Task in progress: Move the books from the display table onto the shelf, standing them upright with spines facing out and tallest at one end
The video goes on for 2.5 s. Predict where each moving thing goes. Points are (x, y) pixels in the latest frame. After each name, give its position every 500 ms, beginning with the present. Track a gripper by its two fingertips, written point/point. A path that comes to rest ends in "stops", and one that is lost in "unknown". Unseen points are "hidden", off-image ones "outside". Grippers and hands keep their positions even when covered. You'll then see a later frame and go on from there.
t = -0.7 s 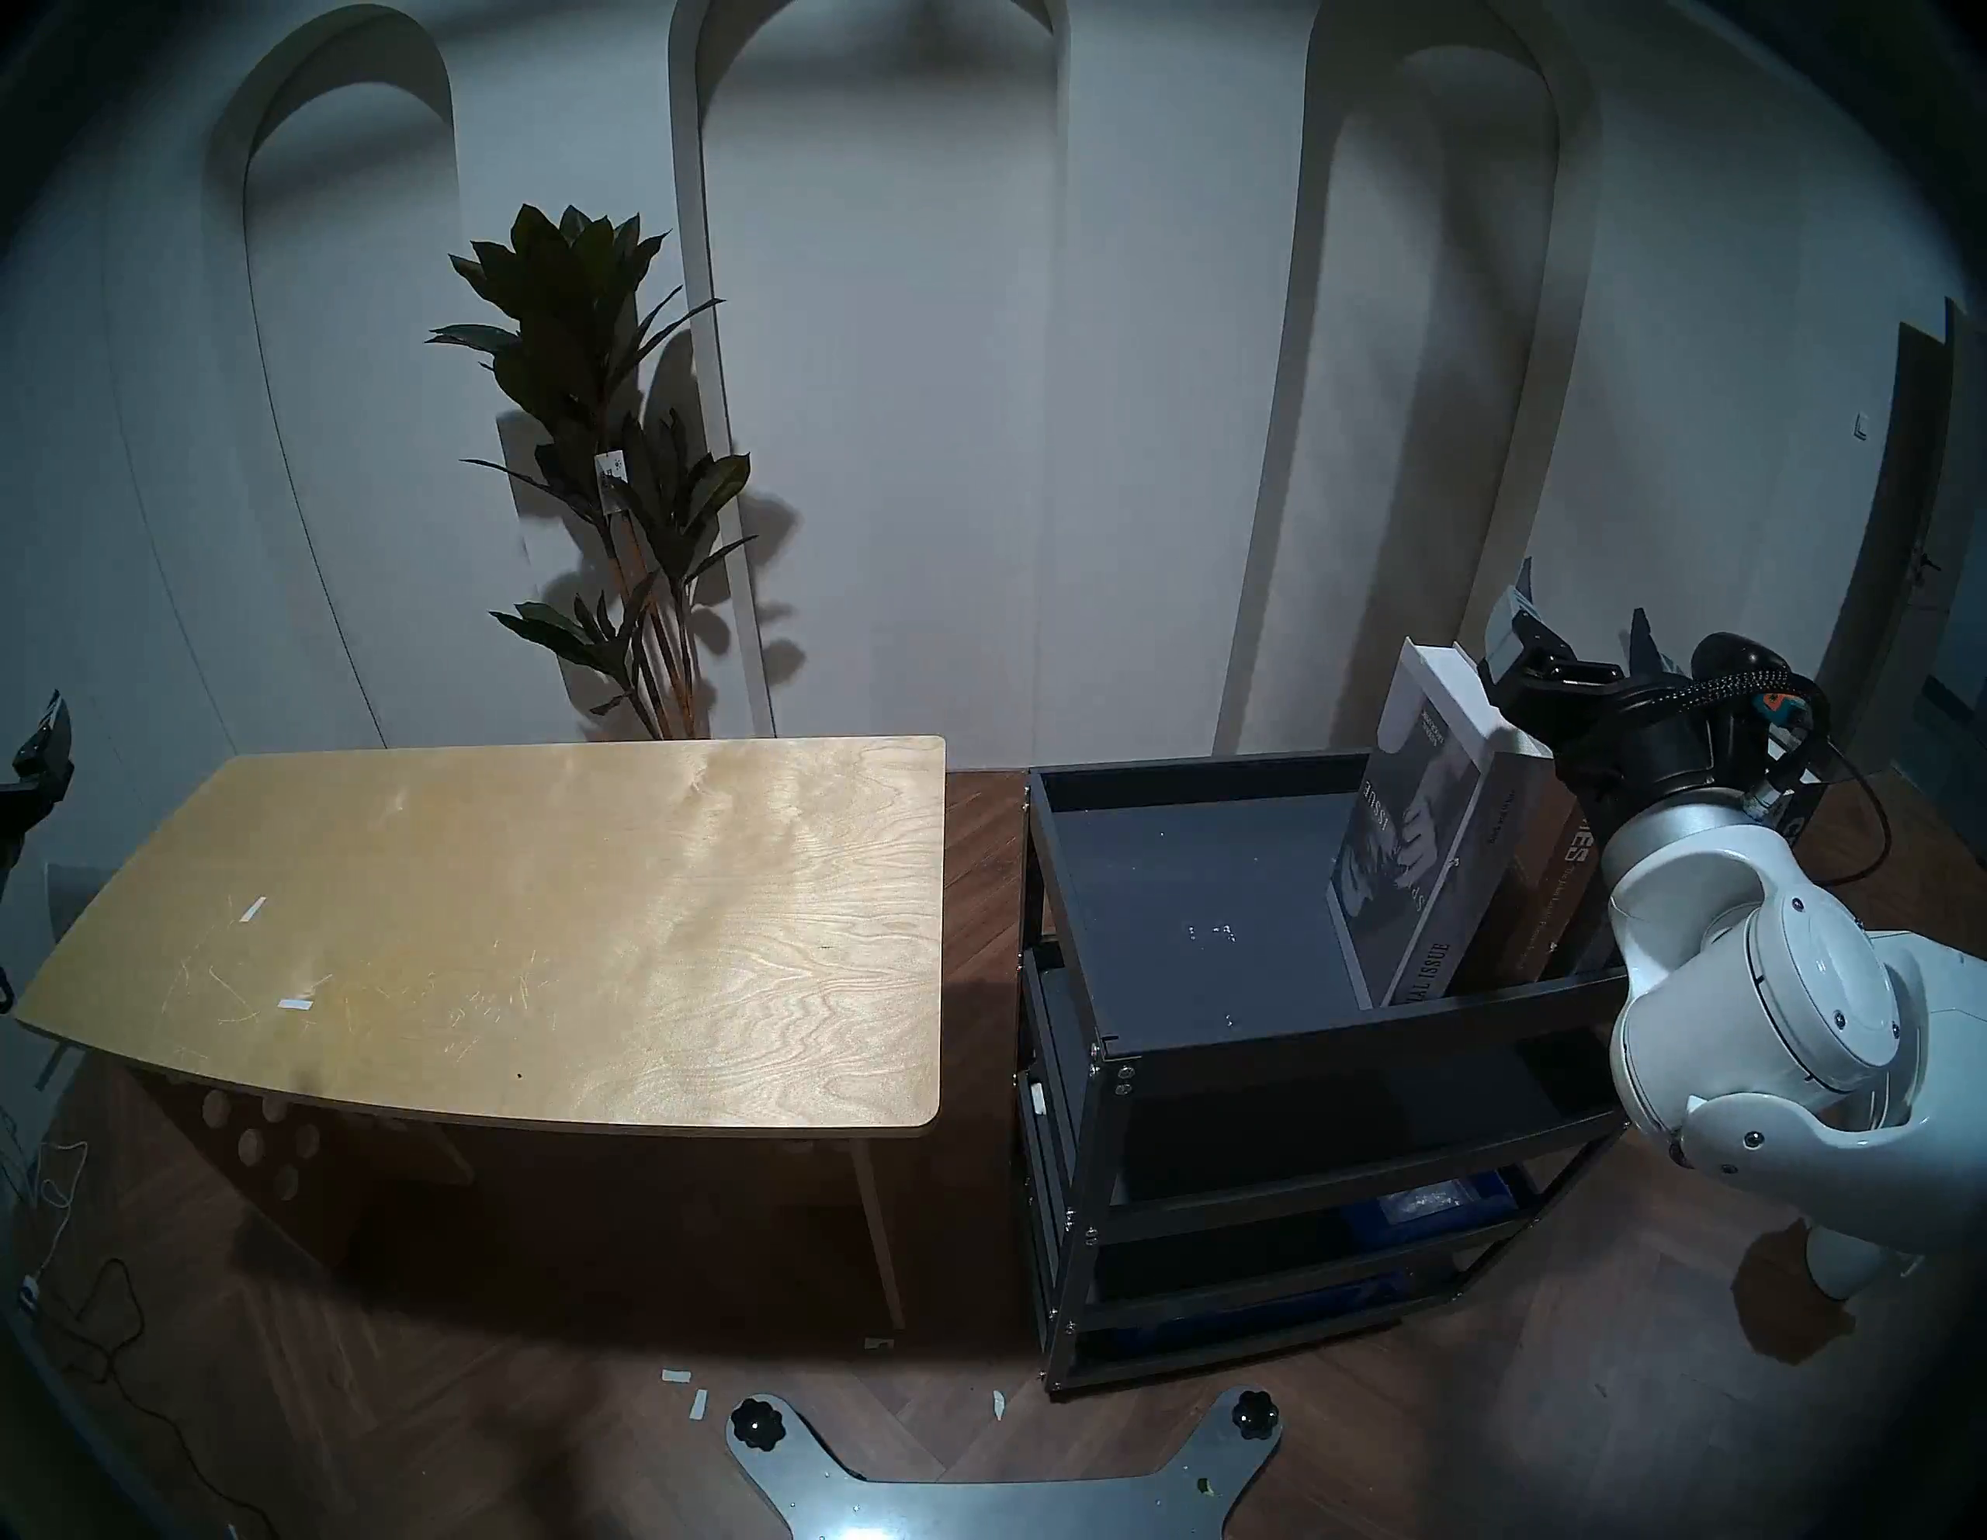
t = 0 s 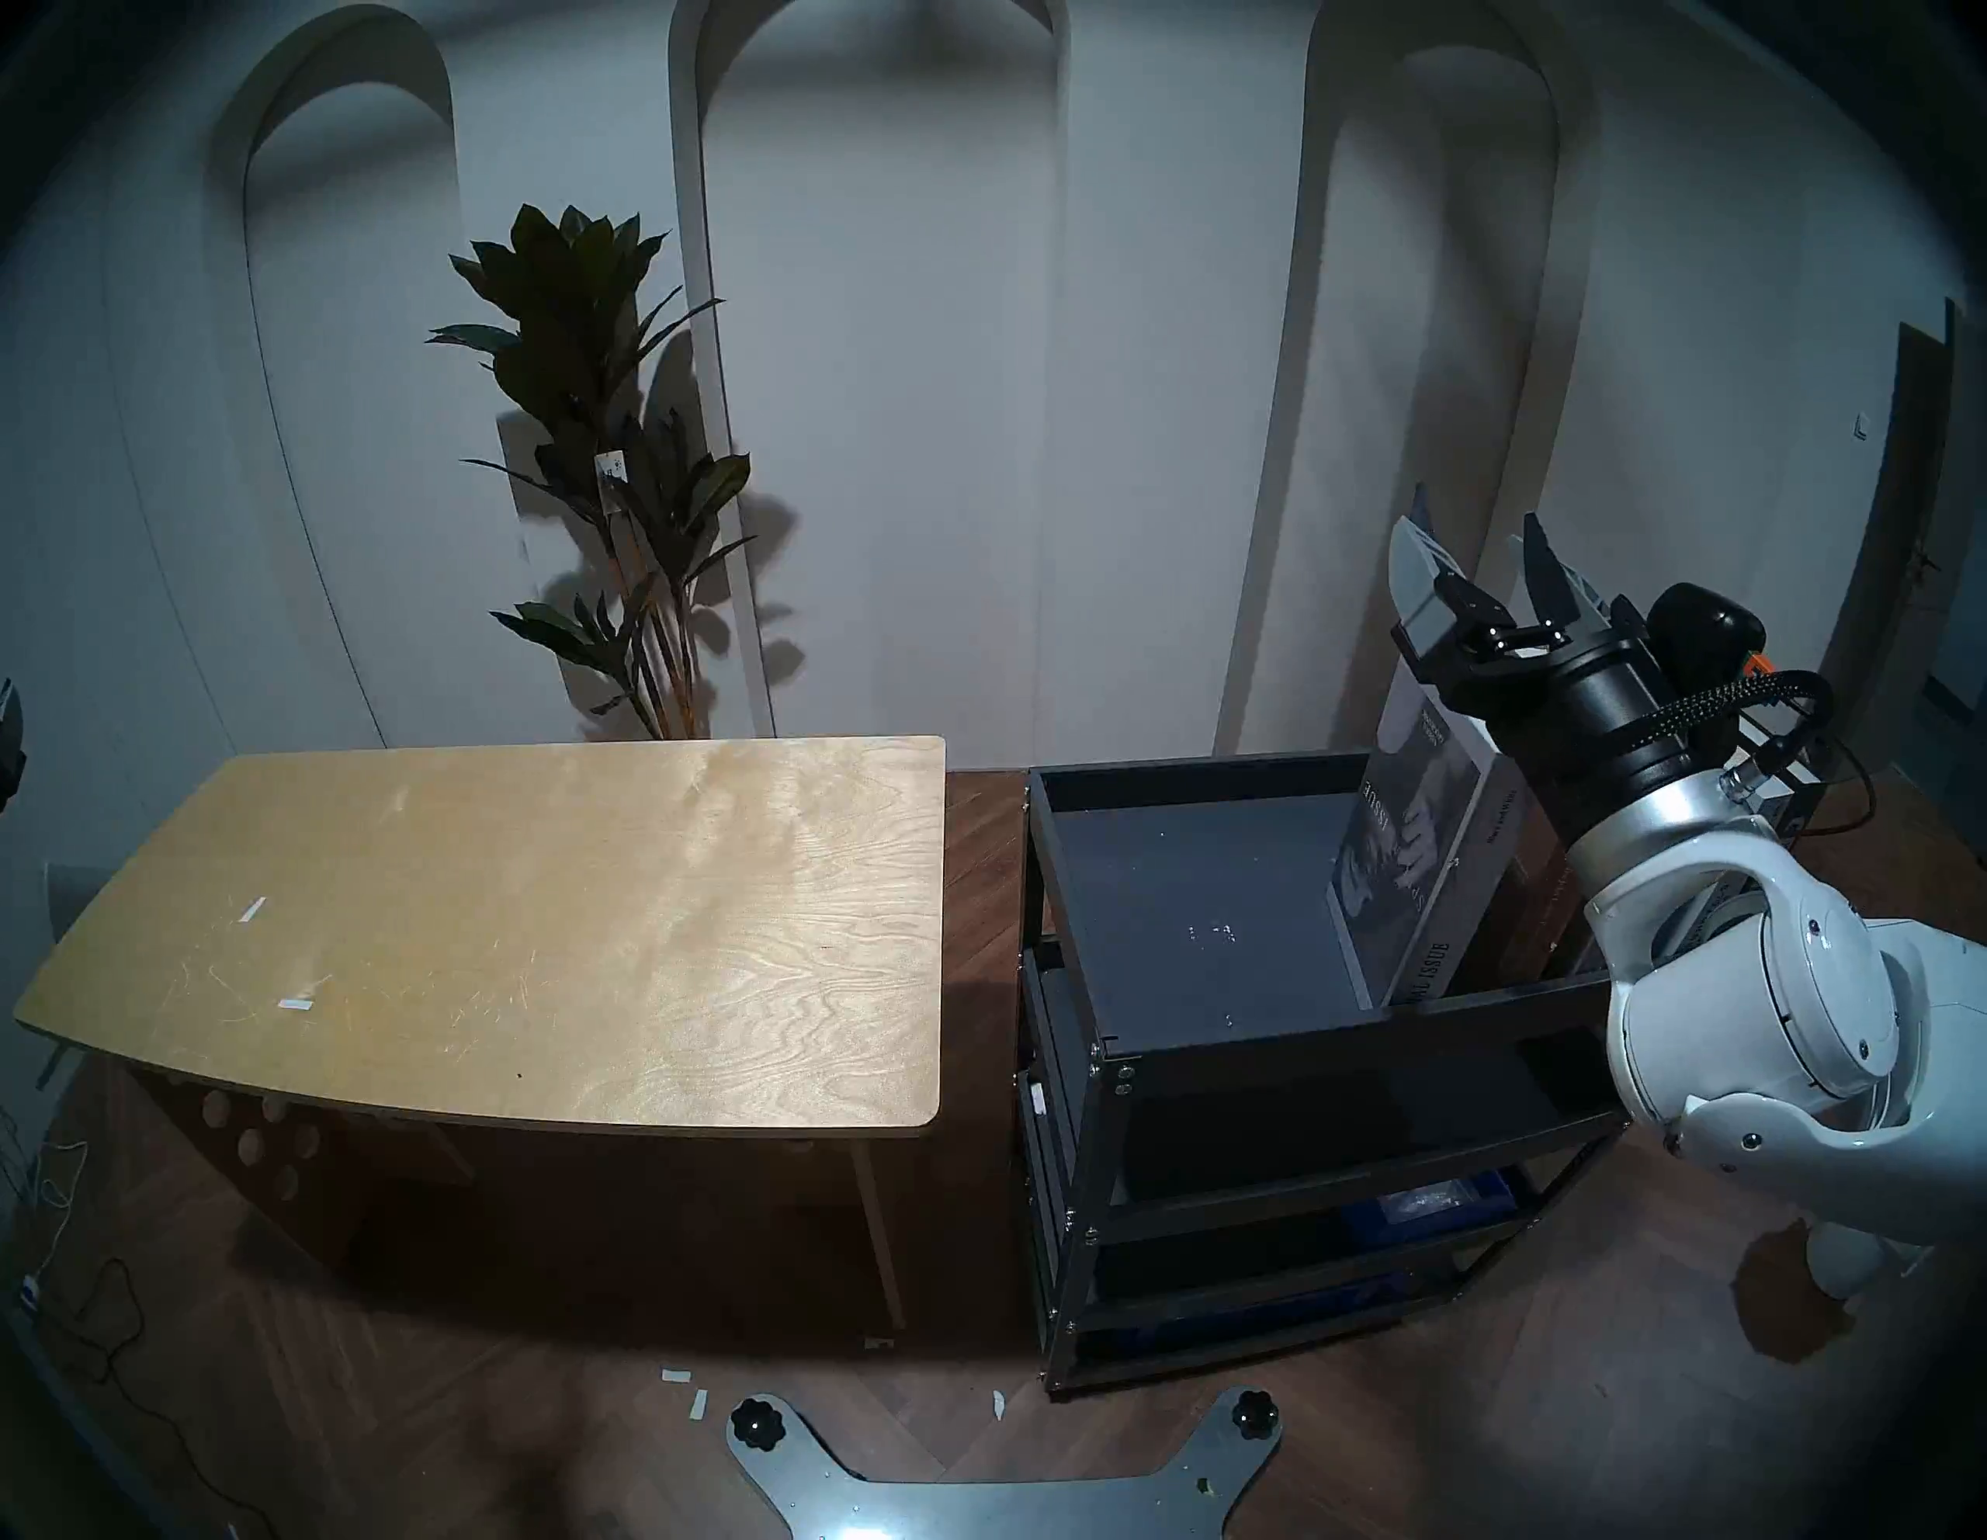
robot's left gripper: outside outside outside/(103, 759) (103, 816)/(134, 816) (106, 827)/(146, 850) (112, 867)/(152, 916)
robot's right gripper: (1496, 539)/(1394, 522) (1398, 658)/(1305, 657) (1319, 799)/(1235, 805) (1242, 935)/(1163, 943) (1165, 1019)/(1080, 1028) (1178, 1044)/(1082, 1053)

